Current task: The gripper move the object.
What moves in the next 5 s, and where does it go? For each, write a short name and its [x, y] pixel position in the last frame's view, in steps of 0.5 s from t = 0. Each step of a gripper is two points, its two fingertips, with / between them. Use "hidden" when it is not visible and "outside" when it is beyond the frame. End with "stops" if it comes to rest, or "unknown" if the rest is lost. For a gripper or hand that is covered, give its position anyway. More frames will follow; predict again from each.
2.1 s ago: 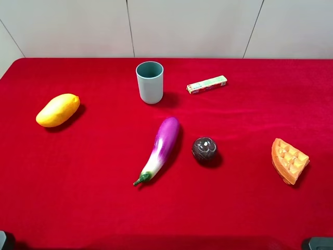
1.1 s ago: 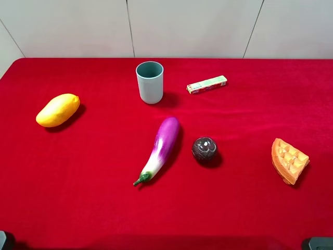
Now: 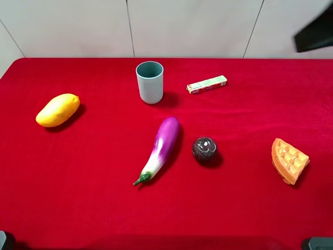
black gripper: [296, 44]/[332, 30] [218, 31]/[263, 19] outside [148, 29]/[188, 24] [142, 43]/[180, 39] [142, 62]/[176, 56] [147, 76]/[178, 69] [149, 81]/[179, 76] [153, 83]/[174, 79] [158, 81]/[169, 79] [161, 80]/[165, 80]

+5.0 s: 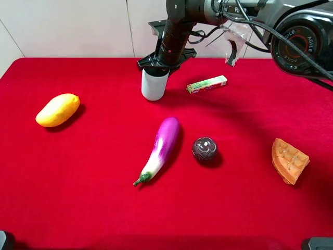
light blue cup: [155, 80] [159, 71] [165, 59] [178, 44] [203, 32] [238, 31] [267, 49] [291, 73] [309, 93] [313, 102] [311, 106]
black gripper: [162, 80]/[165, 80] [166, 71]/[169, 70] [173, 57]/[176, 57] [187, 42]/[190, 41] [213, 29]/[217, 28] [249, 27]/[253, 27] [278, 46]/[281, 45] [302, 71]/[305, 70] [319, 91]/[322, 91] [323, 101]/[326, 101] [321, 105]/[324, 105]

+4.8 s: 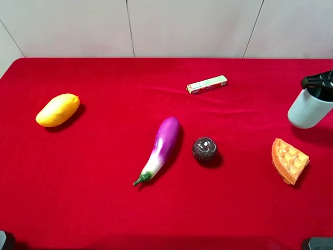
light blue cup: [313, 105] [309, 110] [306, 113] stops
black gripper: [323, 104]/[326, 103] [318, 109]/[321, 109] [314, 113]/[318, 113] [313, 114]/[317, 114] [304, 114]/[326, 116] [301, 115]/[329, 117] outside outside outside outside outside

